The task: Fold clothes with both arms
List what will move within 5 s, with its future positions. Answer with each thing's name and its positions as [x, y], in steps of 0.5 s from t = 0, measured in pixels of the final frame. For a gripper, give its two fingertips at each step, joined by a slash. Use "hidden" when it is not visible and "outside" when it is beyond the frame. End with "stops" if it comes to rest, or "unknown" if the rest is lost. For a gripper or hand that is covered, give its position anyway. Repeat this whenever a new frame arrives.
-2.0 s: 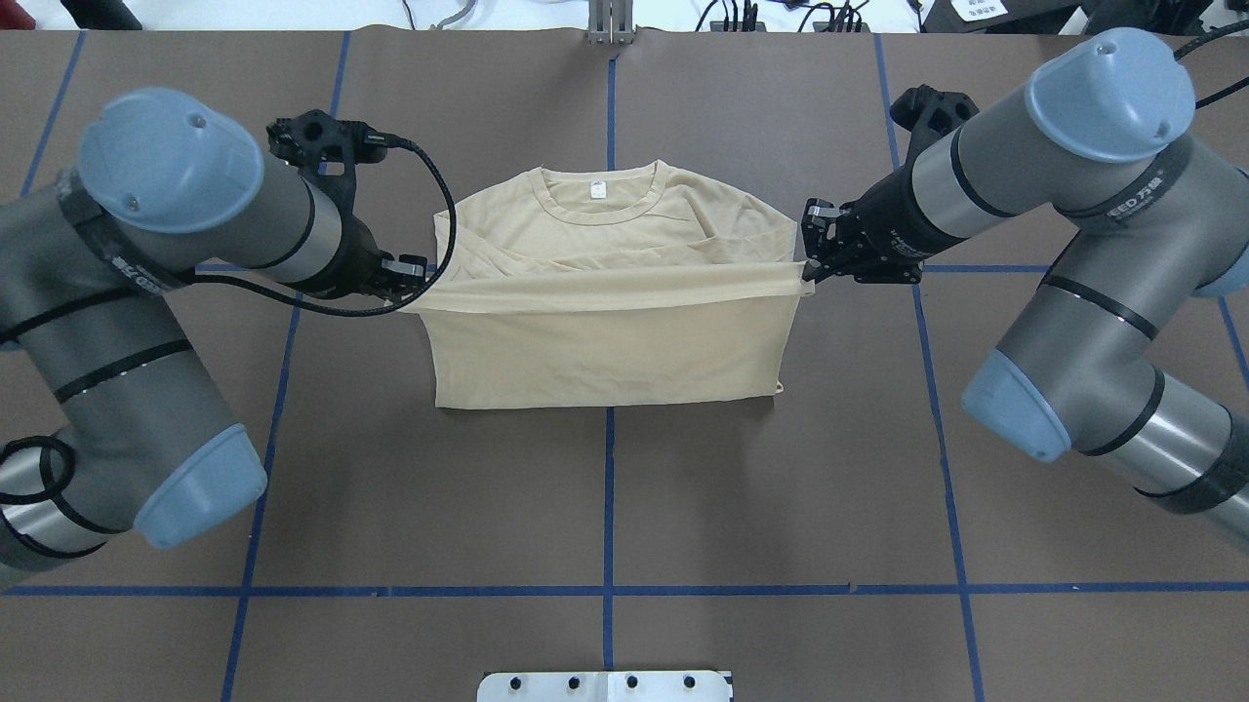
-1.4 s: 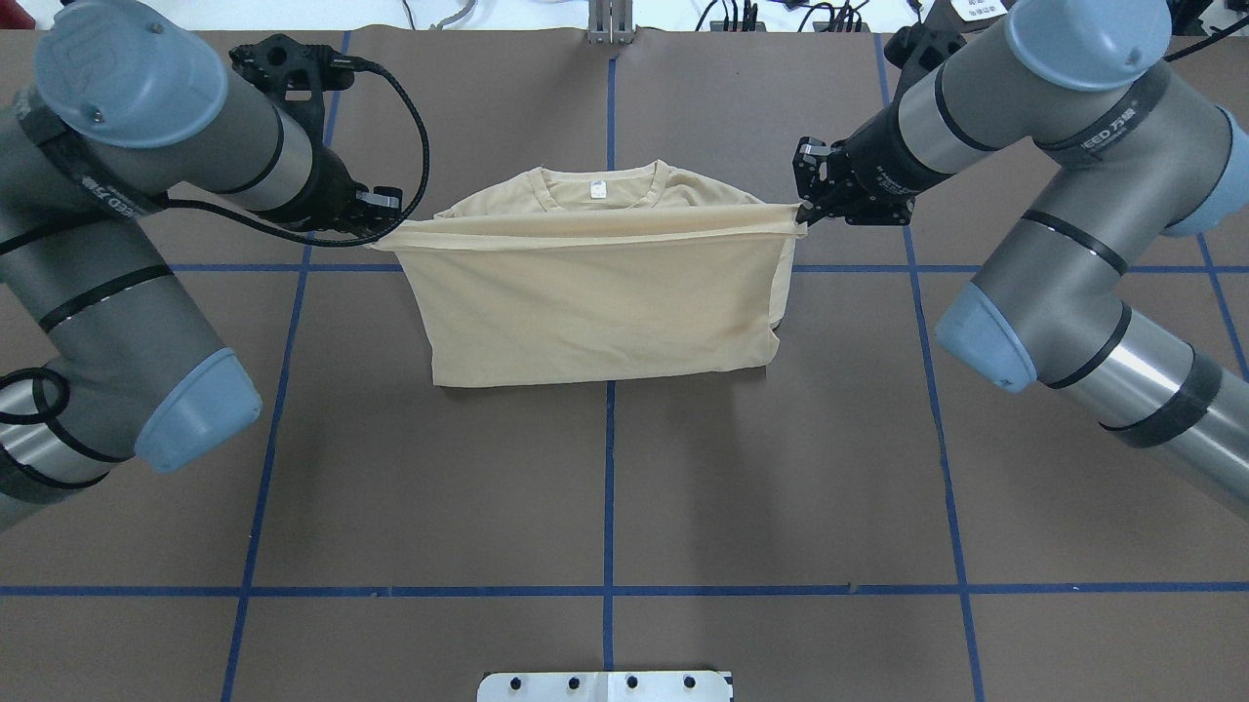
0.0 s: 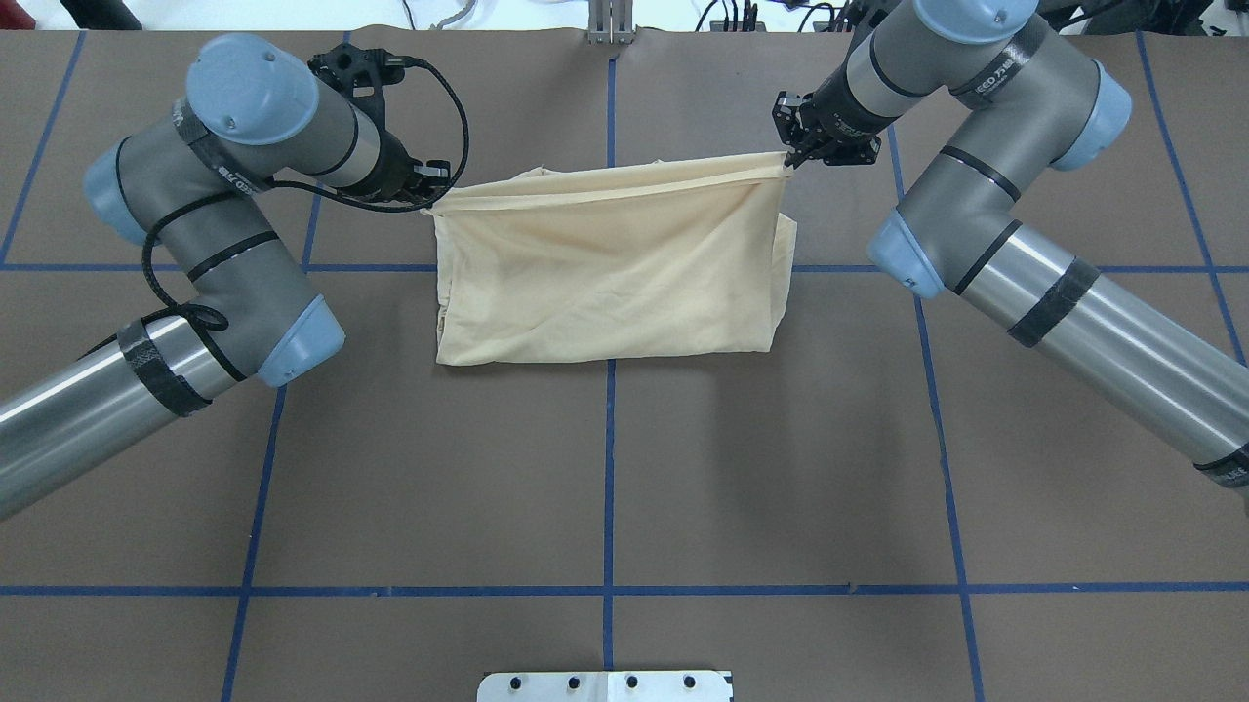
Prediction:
cream long-sleeved shirt: [611, 265] [611, 264] [611, 264] [611, 264] [611, 265] [611, 265] [611, 265] [609, 267] [606, 269] [604, 271] [588, 294]
robot's left gripper: [425, 199]/[426, 199] [440, 190]/[442, 190] [456, 185]/[457, 184] [441, 188]/[472, 184] [415, 184]/[482, 176] [407, 179]/[476, 171] stops
robot's right gripper: [790, 163]/[790, 163] [776, 160]/[776, 160] [754, 167]/[754, 167] [738, 155]/[772, 171] [739, 153]/[800, 181] [746, 232]/[807, 260] [730, 303]/[791, 329] [728, 320]/[788, 345] [734, 333]/[762, 345] [735, 348]/[741, 350] [699, 395]/[705, 398]

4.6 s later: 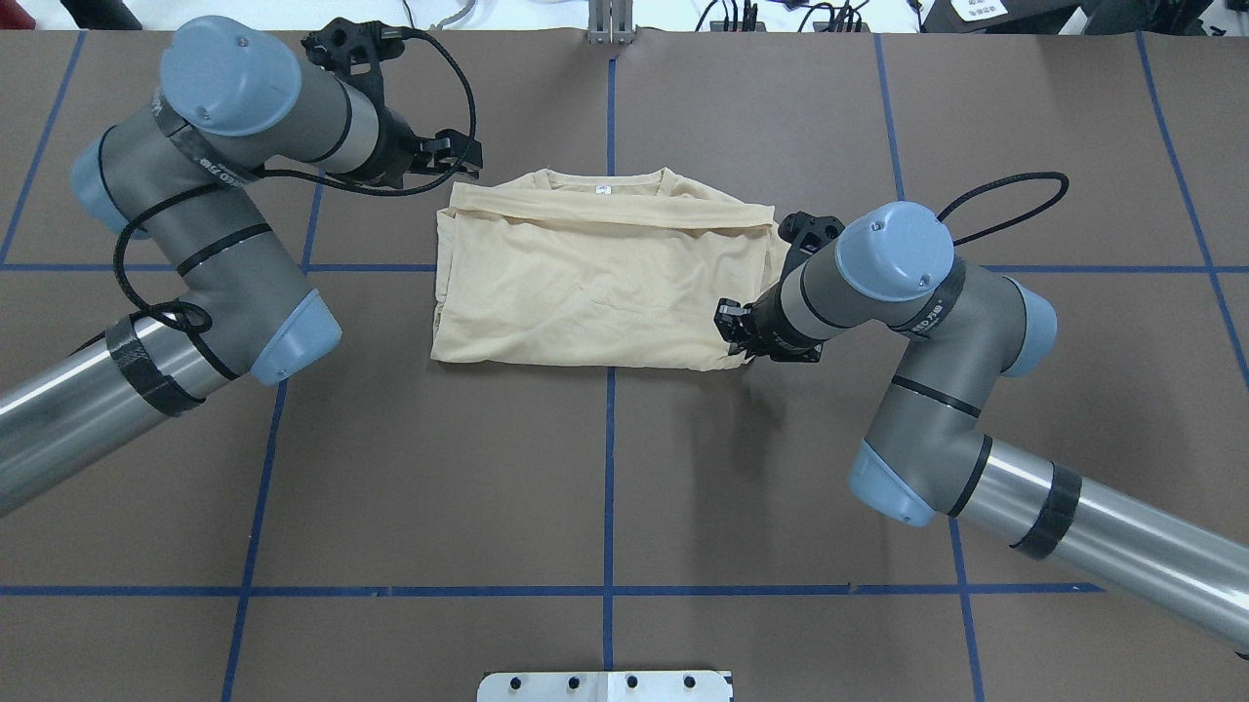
cream long-sleeved shirt: [603, 271] [588, 307] [590, 380] [588, 430] stops
robot's left gripper: [404, 179]/[473, 171] [404, 177]/[474, 169] [404, 177]/[474, 169] [401, 179]/[471, 171] [386, 193]/[455, 188] [395, 271]/[463, 266] [406, 343]/[470, 339] [403, 351]/[465, 347] [403, 356]/[461, 352] [407, 357]/[458, 354] [425, 356]/[449, 354]
robot's right gripper: [732, 351]/[738, 353] [687, 413]/[694, 415] [629, 526]/[636, 529] [585, 584]/[614, 597] [580, 485]/[651, 520] [634, 353]/[704, 386] [659, 300]/[730, 333] [661, 295]/[731, 328] [663, 291]/[733, 324] stops

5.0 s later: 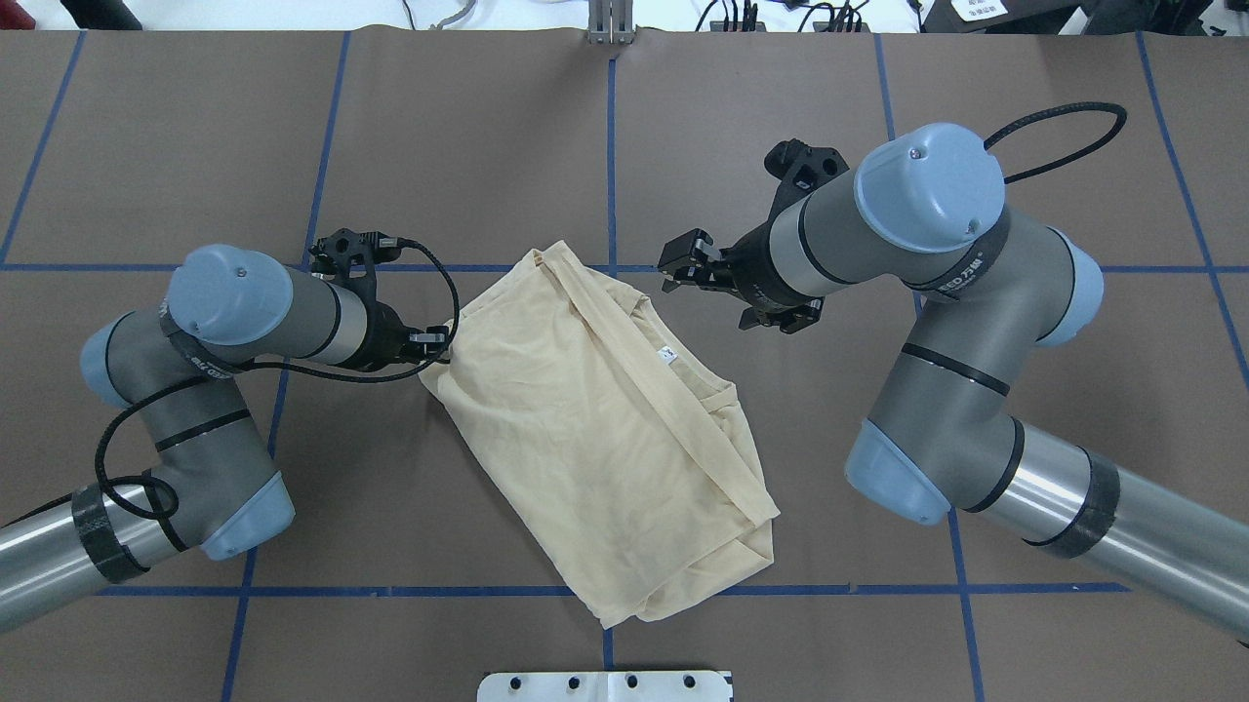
cream long-sleeved shirt: [593, 433] [595, 433] [589, 412] [582, 390] [573, 372] [564, 354] [556, 339] stops
robot's left gripper: [426, 355]/[449, 354] [439, 349]/[440, 349] [452, 312]/[453, 311] [467, 229]/[468, 229] [477, 178]/[478, 178] [454, 165]/[486, 158] [405, 134]/[467, 118] [346, 157]/[410, 146] [314, 181]/[378, 170] [311, 186]/[375, 175] [313, 192]/[377, 182]
robot's right gripper: [668, 286]/[738, 320] [673, 288]/[743, 322] [676, 287]/[745, 321] [678, 285]/[747, 319] [681, 286]/[751, 320] [687, 290]/[756, 324] [683, 306]/[753, 337] [651, 333]/[727, 346] [609, 384]/[683, 381] [597, 403]/[668, 394] [603, 407]/[672, 397]

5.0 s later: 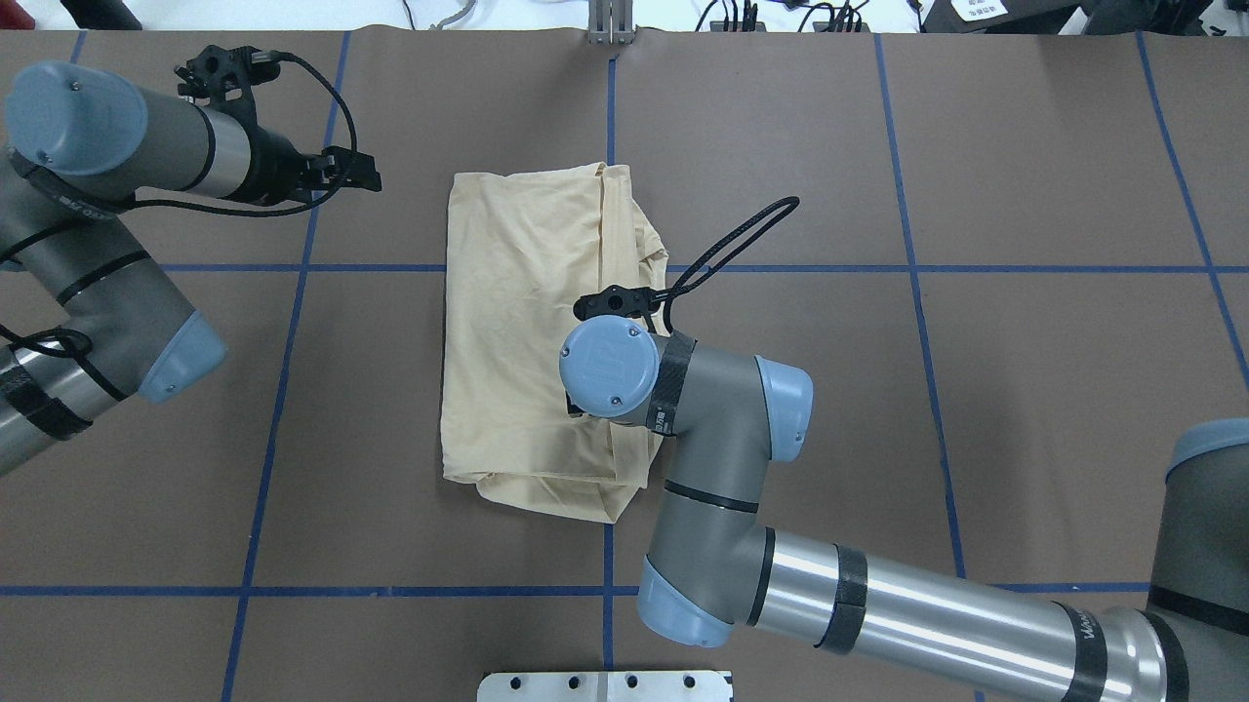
robot's right gripper: [603, 407]/[672, 398] [619, 410]/[688, 398] [638, 407]/[708, 394] [656, 398]/[726, 385] [645, 388]/[716, 375] [611, 377]/[678, 362] [621, 370]/[649, 360] [620, 368]/[644, 359] [616, 370]/[641, 360] [616, 378]/[639, 369] [629, 375]/[630, 374]

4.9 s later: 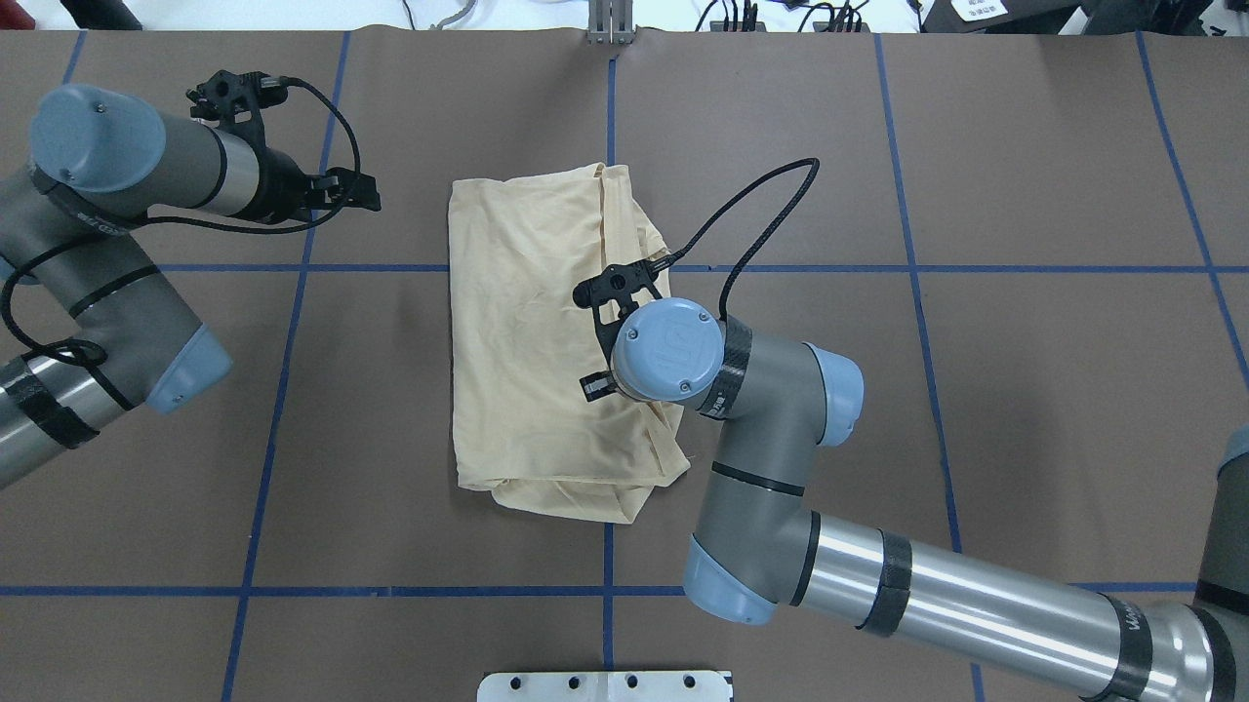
robot's right gripper: [626, 376]/[633, 373] [633, 366]/[633, 366] [659, 357]/[659, 357] [694, 372]/[694, 372] [700, 379]/[708, 376] [653, 323]/[714, 306] [612, 262]/[679, 244] [609, 237]/[672, 218] [621, 236]/[682, 215] [632, 236]/[694, 215] [668, 215]/[728, 192]

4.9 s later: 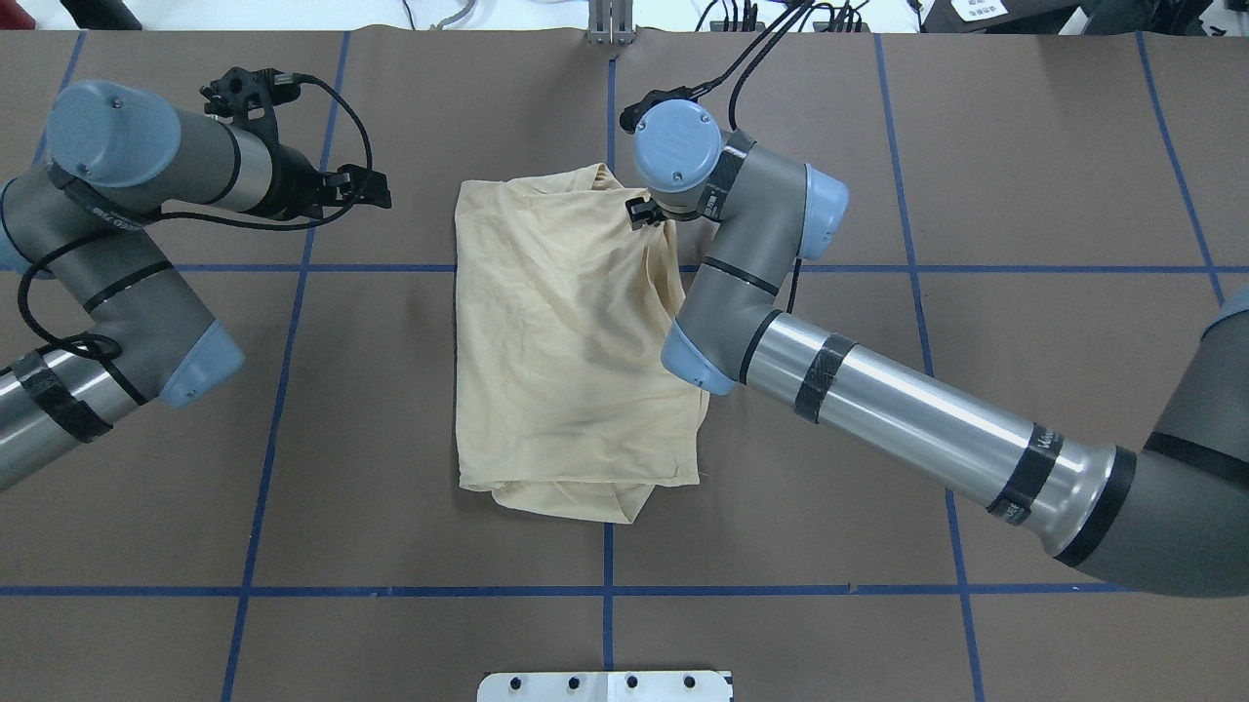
robot's right gripper: [656, 220]/[717, 198] [684, 202]/[745, 178] [656, 214]/[720, 193] [639, 273]/[703, 254] [661, 290]/[724, 271] [688, 288]/[751, 270] [677, 273]/[744, 261] [667, 294]/[738, 310] [637, 377]/[702, 413] [651, 429]/[714, 468] [668, 462]/[726, 496]

